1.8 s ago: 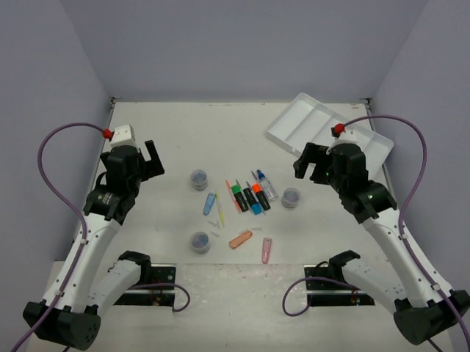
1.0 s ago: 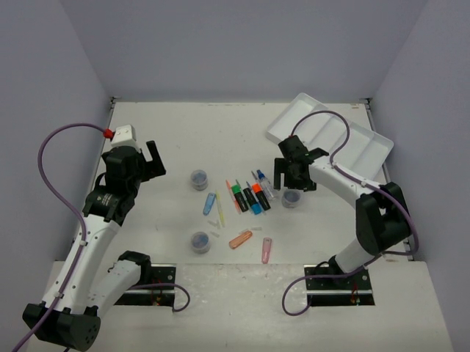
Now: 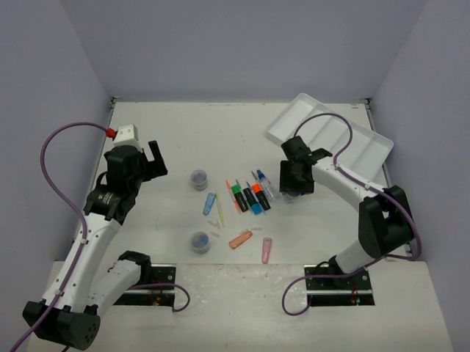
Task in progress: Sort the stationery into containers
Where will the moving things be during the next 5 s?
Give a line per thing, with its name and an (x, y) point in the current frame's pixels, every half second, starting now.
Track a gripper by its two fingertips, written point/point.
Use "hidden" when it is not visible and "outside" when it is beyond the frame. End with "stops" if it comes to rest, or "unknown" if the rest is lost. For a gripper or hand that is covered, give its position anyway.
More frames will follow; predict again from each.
clear jar of paper clips: (292, 192) (301, 166) (309, 140) (317, 118) (317, 118) (317, 118) (317, 118) hidden hidden hidden hidden
clear jar of paper clips: (199, 180) (199, 180) (199, 180) (199, 180) (199, 180) (200, 180) (203, 182) (227, 170) (270, 145) (310, 122) (309, 126)
robot's left gripper: (134, 166)/(162, 159) (135, 164)/(163, 158) (137, 166)/(164, 160) (137, 165)/(164, 160) (119, 171)/(146, 159) (108, 174)/(134, 158) (113, 171)/(139, 157) (116, 169)/(143, 156) (120, 169)/(147, 157) (124, 168)/(151, 157) (125, 167)/(152, 157)
robot's right gripper: (285, 192)/(301, 193) (308, 97)/(323, 102) (310, 113)/(323, 116) (309, 110)/(331, 114) (236, 122)/(259, 117) (185, 174)/(205, 162) (195, 189)/(213, 178) (200, 183)/(213, 176) (312, 113)/(327, 117) (302, 121)/(316, 123) (301, 122)/(320, 124)

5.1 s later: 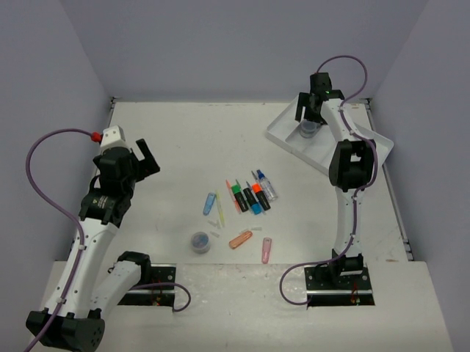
clear jar of paper clips: (200, 243) (200, 243) (200, 243) hidden hidden (281, 143) (302, 134) (301, 138) hidden (300, 139) (300, 139)
robot's left gripper: (125, 167)/(152, 157) (110, 174)/(136, 159) (93, 182)/(117, 161) (97, 179)/(122, 159) (99, 177)/(125, 159) (102, 175)/(128, 158) (106, 173)/(132, 157) (106, 173)/(133, 158) (120, 170)/(147, 158) (134, 170)/(160, 162) (134, 170)/(160, 162)
robot's right gripper: (301, 122)/(321, 124) (236, 148)/(260, 141) (190, 230)/(209, 212) (195, 248)/(211, 232) (197, 248)/(209, 236) (275, 141)/(291, 142) (297, 134)/(311, 136) (293, 133)/(314, 135) (256, 161)/(279, 157) (264, 180)/(277, 178) (266, 183)/(277, 181)

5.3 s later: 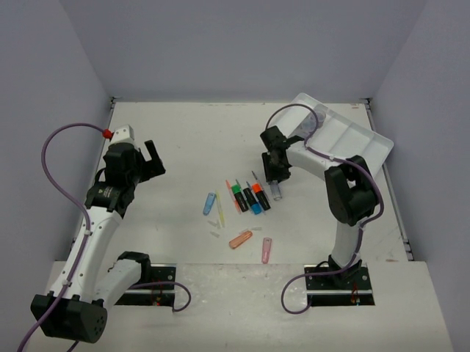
clear glue bottle with blue cap: (274, 185) (283, 182) (302, 160) (328, 141) stops
robot's right gripper: (271, 183)/(279, 182) (278, 188)/(286, 187) (297, 162)/(303, 163) (331, 129)/(336, 133) (324, 132)/(339, 141) (286, 141)/(310, 145) (282, 172)/(309, 173) (291, 172)/(317, 173) (286, 174)/(312, 175) stops

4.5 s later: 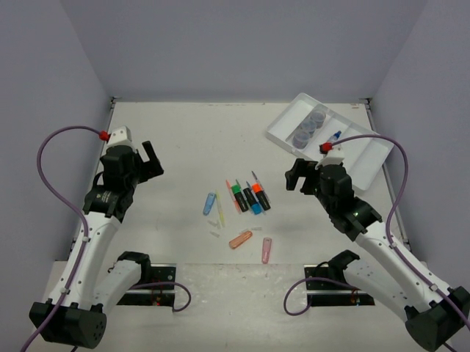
robot's right gripper: (287, 172)/(313, 174) (286, 173)/(312, 174) (286, 174)/(311, 175) (285, 174)/(310, 174) (285, 173)/(311, 173) (284, 174)/(310, 174) (283, 174)/(308, 174) (273, 175)/(297, 174) (266, 188)/(275, 186) (260, 195)/(268, 193) (259, 197)/(265, 195)

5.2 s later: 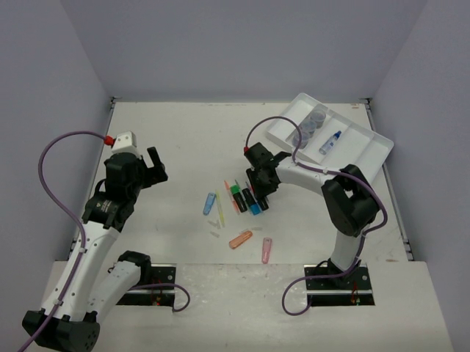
black highlighter with orange cap: (260, 197) (258, 197) (261, 184) (325, 150) (342, 146) (344, 151) (344, 154) stops
black highlighter with green cap: (239, 199) (236, 199) (236, 199) (236, 199) (236, 199) (236, 199) (236, 199) (236, 199) (236, 199) (235, 199) (257, 188)
thin orange pen: (231, 197) (223, 199) stops
robot's right gripper: (258, 197)/(264, 195) (257, 199)/(262, 197) (258, 187)/(264, 185) (322, 146)/(328, 148) (340, 146)/(345, 148) (338, 144)/(353, 152) (258, 156)/(270, 156) (235, 189)/(243, 188) (232, 195)/(241, 193) (232, 198)/(241, 196) (231, 199)/(238, 198)

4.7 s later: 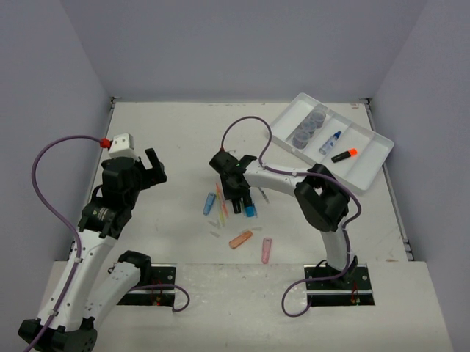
black highlighter with green cap: (235, 199) (271, 181) (308, 163) (344, 144) (344, 144) (340, 146) stops
thin green pen: (241, 197) (241, 197) (241, 197) (241, 197) (241, 197) (241, 197) (241, 197) (241, 197) (239, 197) (235, 197) (229, 197)
robot's right gripper: (231, 198)/(239, 196) (231, 199)/(237, 198) (242, 165)/(249, 164) (346, 140)/(351, 144) (344, 140)/(351, 145) (318, 144)/(331, 149) (246, 186)/(253, 185) (244, 194)/(251, 193) (245, 198)/(251, 197) (243, 201)/(250, 200) (240, 203)/(250, 201)

